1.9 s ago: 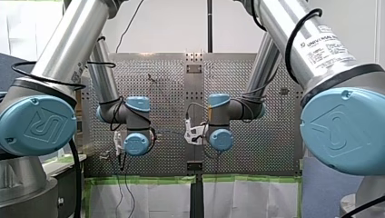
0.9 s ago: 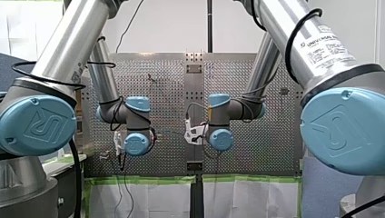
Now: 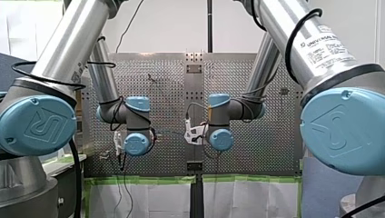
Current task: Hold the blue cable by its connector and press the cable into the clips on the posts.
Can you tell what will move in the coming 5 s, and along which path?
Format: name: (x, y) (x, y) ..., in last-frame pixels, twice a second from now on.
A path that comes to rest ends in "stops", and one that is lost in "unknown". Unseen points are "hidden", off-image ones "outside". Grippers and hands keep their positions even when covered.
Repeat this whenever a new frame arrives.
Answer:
blue cable with connector: (144, 164) (144, 164) (144, 164) (144, 164) (144, 164) (144, 164) (144, 167) (144, 168) (143, 166) (141, 159) (140, 153)
robot's left gripper: (151, 133) (151, 133) (151, 133) (151, 133) (151, 133) (151, 133) (151, 133) (151, 133) (146, 134) (145, 122) (149, 101)
robot's right gripper: (205, 129) (205, 129) (205, 129) (205, 129) (205, 129) (205, 129) (211, 146) (212, 153) (212, 134) (206, 122) (195, 113)

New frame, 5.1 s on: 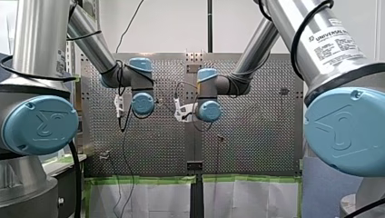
blue cable with connector: (140, 152) (139, 148) (138, 146) (138, 144) (138, 142) stops
robot's left gripper: (149, 100) (146, 97) (144, 94) (142, 86) (144, 80) (144, 80) (145, 75) (142, 75) (142, 78) stops
robot's right gripper: (193, 111) (185, 99) (183, 92) (183, 88) (181, 87) (183, 84) (181, 82) (178, 77) stops

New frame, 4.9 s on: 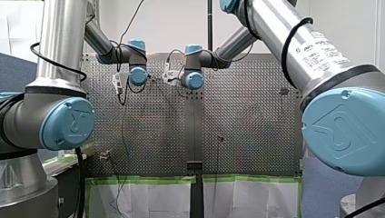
robot's left gripper: (140, 79) (140, 79) (142, 81) (140, 82) (141, 83) (139, 87) (141, 88) (142, 90) (142, 82) (144, 76) (148, 76)
robot's right gripper: (176, 78) (178, 79) (182, 80) (184, 83) (185, 85) stops

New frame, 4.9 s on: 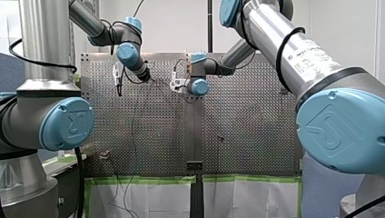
robot's left gripper: (147, 76) (148, 75) (149, 75) (151, 75) (156, 81) (159, 74) (159, 76) (160, 75) stops

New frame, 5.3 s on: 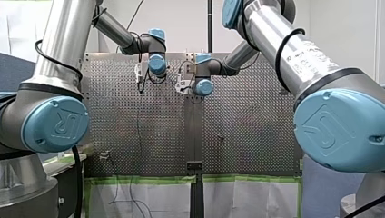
blue cable with connector: (144, 137) (146, 137) (146, 136) (147, 135) (150, 133) (151, 132) (152, 131) (154, 131) (156, 133) (157, 134) (158, 136)
robot's left gripper: (163, 72) (167, 75) (175, 87) (182, 97) (189, 104) (195, 116) (200, 124) (203, 124) (205, 133) (205, 134) (203, 148)
robot's right gripper: (189, 88) (192, 92) (201, 101) (208, 102) (213, 104) (222, 112) (228, 120) (234, 129) (240, 147) stops

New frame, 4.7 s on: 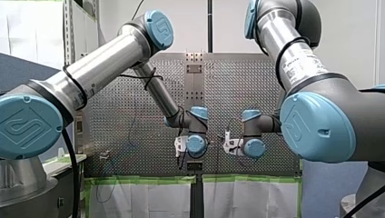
robot's left gripper: (204, 142) (205, 151) (208, 149) (210, 147) (212, 143) (215, 140) (216, 139) (217, 138) (217, 143) (219, 135) (214, 135)
robot's right gripper: (242, 147) (238, 146) (238, 144) (241, 142) (245, 140) (248, 139) (251, 137) (250, 136) (250, 135) (251, 133) (250, 132)

